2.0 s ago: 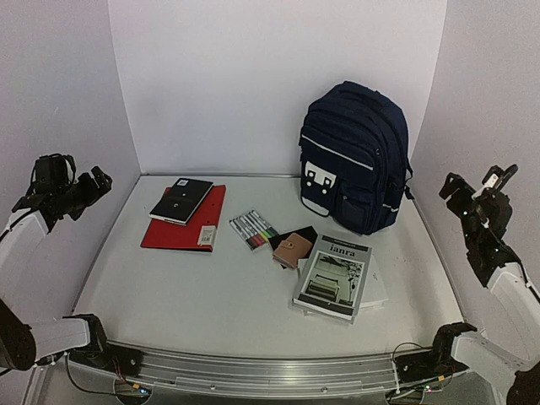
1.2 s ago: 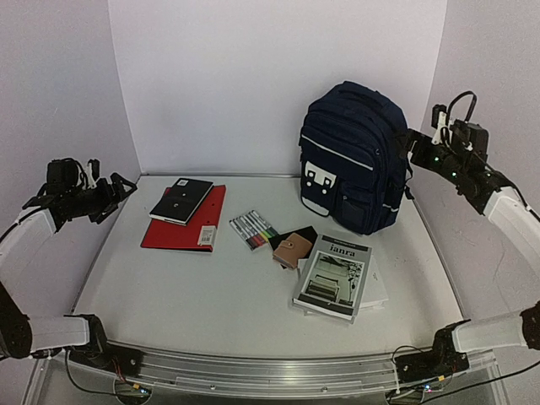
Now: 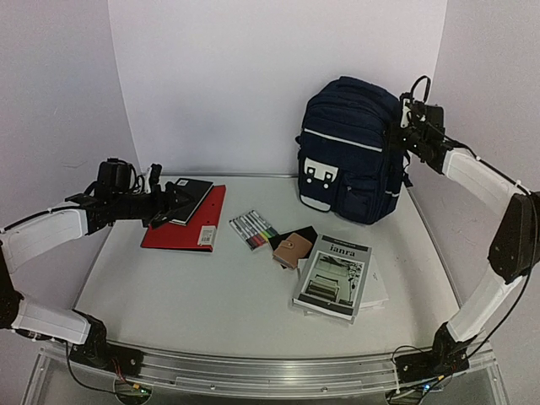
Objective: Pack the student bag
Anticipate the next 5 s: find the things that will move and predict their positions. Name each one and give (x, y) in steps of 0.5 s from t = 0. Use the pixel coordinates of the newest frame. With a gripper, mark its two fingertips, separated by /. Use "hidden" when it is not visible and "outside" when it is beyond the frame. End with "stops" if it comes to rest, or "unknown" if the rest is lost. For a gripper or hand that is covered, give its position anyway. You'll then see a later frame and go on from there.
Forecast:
navy backpack: (351, 150) (349, 151) (348, 152) (347, 149) (344, 151) (332, 162) (328, 166) (328, 165) (327, 162) (313, 165) (289, 170)
left gripper: (195, 198)/(194, 201) (196, 194)/(195, 197) (197, 189)/(197, 192) (203, 185)/(203, 188) (216, 179)/(215, 181) (256, 157)/(256, 160) (272, 157)/(272, 161) (282, 158)/(281, 162) (284, 154)/(284, 158) (277, 160)/(276, 164) (263, 172)/(263, 176)
right gripper: (385, 133)/(386, 140) (378, 135)/(378, 141) (368, 133)/(370, 145) (365, 143)/(366, 149) (363, 149)/(364, 153) (353, 155)/(353, 159) (350, 159)/(350, 163) (352, 160)/(352, 164) (361, 148)/(361, 152) (354, 144)/(355, 150) (339, 141)/(341, 150)

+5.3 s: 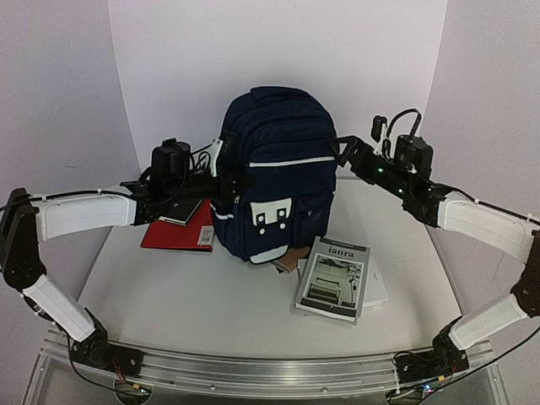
navy backpack: (275, 174) (276, 174) (276, 174) (277, 174) (277, 174) (284, 172) (291, 171) stops
left gripper: (255, 179)/(255, 183) (257, 179)/(257, 183) (257, 178)/(257, 183) (259, 180)/(258, 184) (260, 191)/(259, 196) (242, 189)/(242, 194) (232, 184)/(231, 187) (238, 175)/(237, 179) (245, 175)/(243, 182) (249, 180)/(247, 186) (249, 182)/(247, 187)
right gripper: (331, 140)/(332, 150) (305, 147)/(313, 164) (294, 148)/(304, 170) (298, 142)/(307, 164) (302, 140)/(308, 155) (310, 141)/(312, 146) (315, 141)/(316, 145) (317, 143)/(318, 147) stops

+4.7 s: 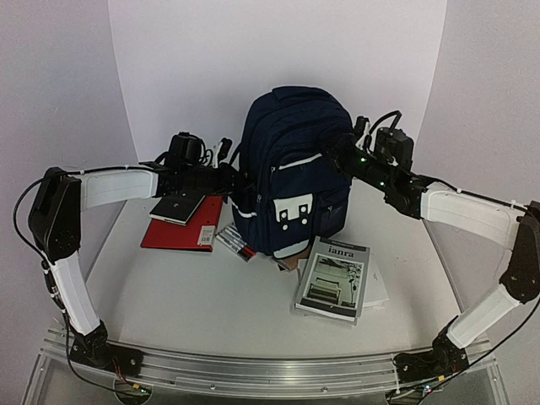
navy backpack: (292, 171) (293, 171) (294, 170) (287, 166) (286, 158) stops
left gripper: (251, 181)/(249, 187) (247, 182)/(246, 186) (242, 178)/(241, 181) (235, 169)/(235, 172) (241, 154)/(240, 158) (248, 149)/(247, 152) (251, 149)/(250, 153) (248, 157)/(247, 161) (239, 167)/(238, 170) stops
right gripper: (318, 143)/(319, 148) (320, 143)/(321, 148) (324, 145)/(325, 149) (308, 132)/(309, 136) (309, 125)/(310, 129) (317, 119)/(320, 125) (331, 105)/(337, 118) (270, 154)/(271, 159) (253, 163)/(255, 168) (251, 154)/(253, 163) (249, 151)/(251, 163)

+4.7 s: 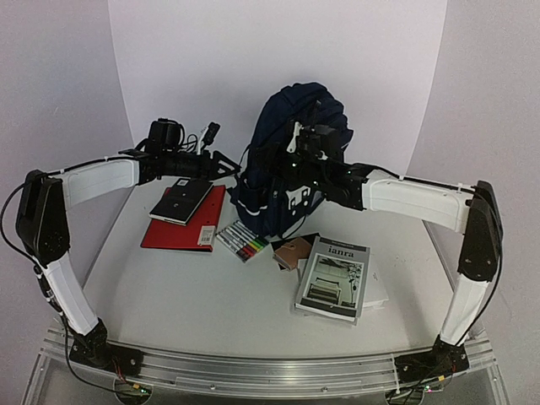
left gripper: (240, 168)/(240, 170) (240, 173)/(240, 177) (239, 175)/(238, 181) (238, 175)/(237, 181) (239, 176)/(238, 182) (240, 178)/(239, 183) (238, 179)/(237, 184) (232, 179)/(232, 184) (233, 162)/(232, 166) (245, 133)/(244, 137) (257, 142)/(255, 150)
right gripper: (250, 150)/(251, 161) (248, 151)/(250, 164) (248, 151)/(249, 164) (248, 149)/(250, 160) (248, 150)/(249, 158) (248, 150)/(249, 156) (255, 147)/(256, 152) (268, 140)/(269, 145) (275, 137)/(276, 141) stops

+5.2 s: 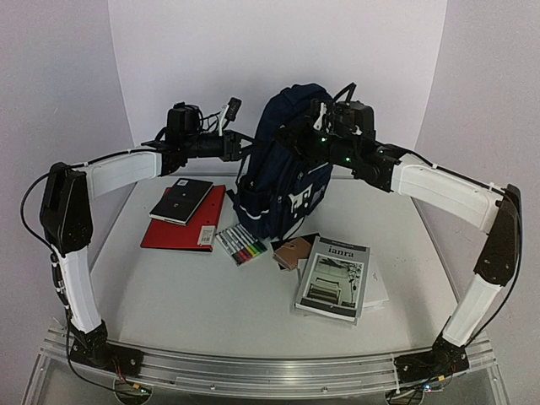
navy backpack: (287, 162) (289, 160) (287, 161) (281, 165) (277, 167) (277, 167) (277, 167) (274, 166) (270, 166) (267, 168) (266, 168)
pack of coloured markers: (240, 245) (240, 245) (240, 247) (240, 254) (240, 257) (240, 257) (240, 257) (238, 259) (236, 260) (233, 263) (233, 264)
left gripper: (261, 143)/(260, 147) (260, 145)/(259, 148) (259, 147)/(259, 150) (261, 152)/(260, 155) (261, 155)/(260, 157) (260, 155)/(260, 158) (258, 155)/(257, 158) (252, 154)/(251, 157) (244, 153)/(244, 156) (242, 156)/(241, 158) (241, 156)/(240, 159)
right gripper: (273, 134)/(274, 138) (302, 94)/(306, 105) (300, 91)/(304, 105) (287, 117)/(290, 131) (276, 137)/(277, 146) (277, 144)/(278, 149) (282, 143)/(283, 148) (288, 131)/(291, 137) (296, 113)/(301, 123) (281, 144)/(287, 150) (275, 158)/(282, 164)

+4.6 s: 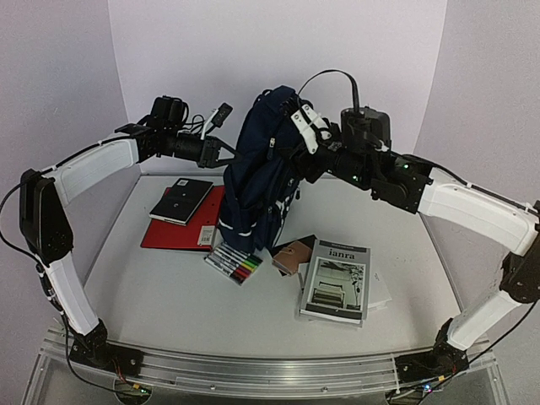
right gripper: (278, 149)/(284, 155) (274, 161)/(281, 167) (270, 172)/(277, 178) (262, 187)/(270, 193) (263, 205)/(269, 208) (268, 197)/(273, 201) (273, 152)/(279, 158) (277, 132)/(283, 140) (271, 153)/(277, 158) (267, 177)/(273, 182) (269, 188)/(275, 193)

